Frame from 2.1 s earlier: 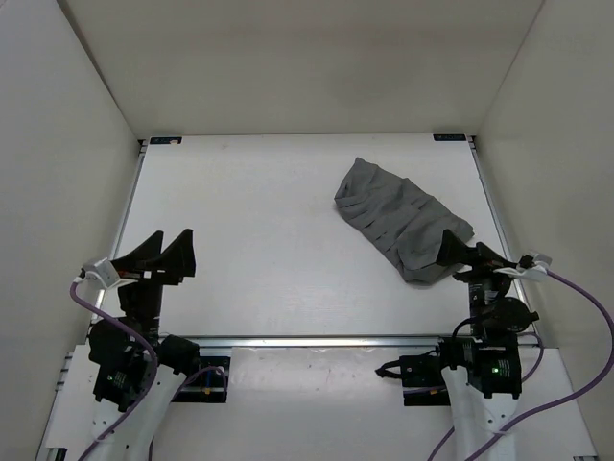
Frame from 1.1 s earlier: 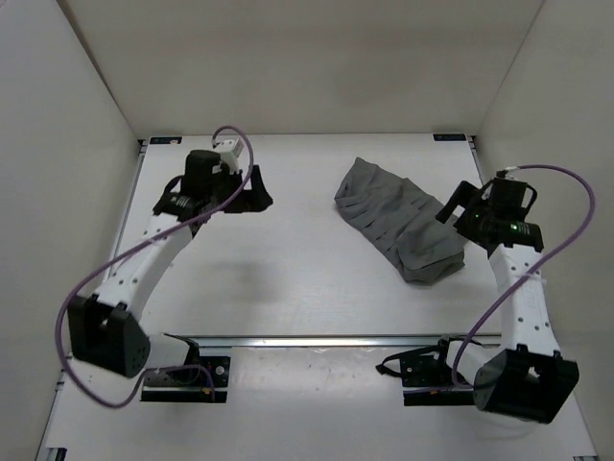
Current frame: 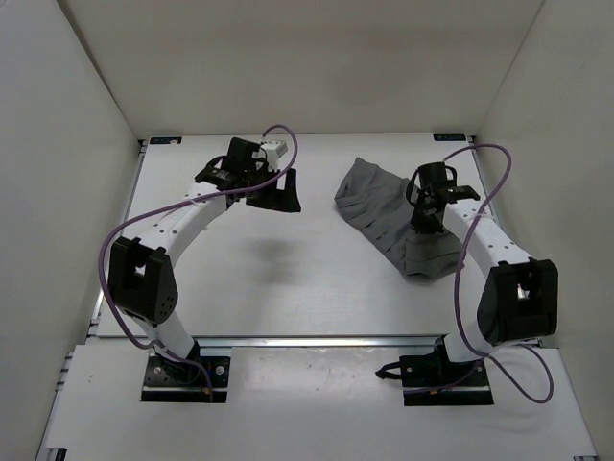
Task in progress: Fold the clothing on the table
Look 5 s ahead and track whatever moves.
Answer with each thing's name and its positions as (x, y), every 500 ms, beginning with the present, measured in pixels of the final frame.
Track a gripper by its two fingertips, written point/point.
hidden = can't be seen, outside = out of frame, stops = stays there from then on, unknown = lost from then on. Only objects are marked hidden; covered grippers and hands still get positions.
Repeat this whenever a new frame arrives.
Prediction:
grey pleated skirt: (403, 220) (403, 226) (404, 231) (404, 233) (403, 233) (387, 234) (337, 235) (319, 238) (315, 242) stops
robot's left gripper: (275, 203)/(302, 208) (341, 203)/(364, 210) (384, 184)/(407, 189) (360, 193)/(383, 196) (384, 199)/(387, 200) (347, 188)/(347, 188) (308, 207)/(308, 207) (291, 245)/(291, 245) (279, 253)/(279, 253) (278, 256)/(278, 256) (276, 258)/(276, 258)
robot's right gripper: (419, 231)/(419, 231) (424, 263)/(424, 263) (427, 267)/(427, 267) (422, 265)/(422, 265) (424, 264)/(424, 264) (439, 244)/(439, 244) (424, 230)/(445, 242) (366, 197)/(386, 200) (333, 212)/(354, 211) (317, 227)/(337, 224) (320, 216)/(342, 210)

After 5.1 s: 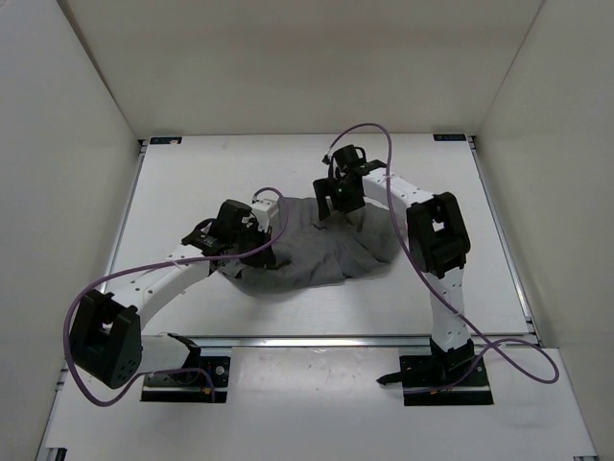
grey pleated skirt: (312, 244) (311, 245) (324, 174) (312, 181) (309, 260) (307, 268) (305, 270) (305, 269) (312, 240) (329, 166) (322, 207)
robot's left gripper: (275, 259)/(275, 259) (270, 258)/(270, 258) (273, 153)/(273, 153) (272, 150)/(272, 150) (256, 240)/(257, 240) (258, 251)/(278, 256) (262, 234)/(283, 240) (262, 248)/(277, 252) (275, 231)/(275, 231) (284, 77)/(284, 77) (264, 235)/(265, 235)
robot's right gripper: (323, 218)/(343, 213) (337, 222)/(337, 222) (372, 117)/(372, 117) (393, 161)/(393, 161) (373, 239)/(373, 239) (363, 245)/(363, 245) (364, 250)/(364, 250) (366, 250)/(366, 250) (377, 235)/(377, 235) (416, 83)/(416, 83) (390, 236)/(390, 236)

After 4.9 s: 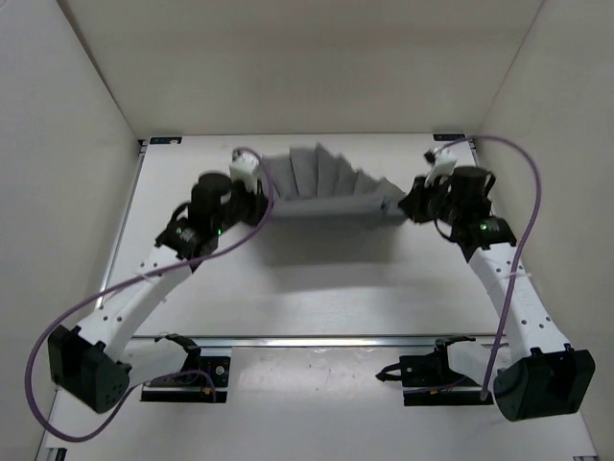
grey pleated skirt: (324, 189) (312, 270) (308, 292) (305, 299) (303, 305) (303, 305) (306, 282) (309, 256) (307, 248) stops
robot's left gripper: (272, 198)/(272, 198) (257, 239)/(258, 239) (254, 251)/(254, 251) (232, 277)/(262, 275) (265, 244)/(265, 244) (268, 297)/(268, 297) (274, 285)/(274, 285) (281, 237)/(281, 237) (248, 216)/(256, 216) (244, 253)/(244, 253) (257, 258)/(257, 258)
robot's right gripper: (402, 204)/(402, 204) (375, 246)/(375, 246) (367, 256)/(367, 256) (359, 271)/(377, 271) (364, 261)/(364, 261) (354, 294)/(354, 294) (353, 272)/(353, 272) (369, 224)/(370, 224) (368, 250)/(395, 253) (370, 264)/(398, 271) (373, 255)/(378, 256)

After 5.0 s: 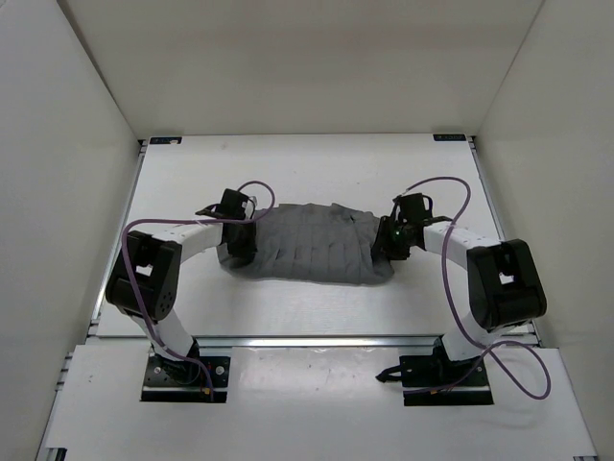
grey pleated skirt: (306, 244) (321, 229) (315, 222) (309, 222) (305, 222) (298, 223) (293, 224) stops
robot's left gripper: (255, 258)/(255, 258) (292, 256)/(292, 256) (320, 246)/(320, 246) (280, 253)/(280, 253) (277, 272)/(277, 272) (279, 269)/(279, 269) (257, 246)/(264, 243) (283, 221)/(283, 221) (276, 256)/(276, 256) (265, 251)/(270, 249) (239, 209)/(267, 205)
robot's right gripper: (372, 255)/(379, 257) (372, 217)/(372, 217) (319, 204)/(319, 204) (317, 214)/(317, 214) (289, 229)/(289, 229) (268, 229)/(279, 223) (309, 182)/(310, 182) (313, 214)/(313, 214) (315, 220)/(315, 220) (322, 195)/(323, 195) (335, 172)/(359, 166)

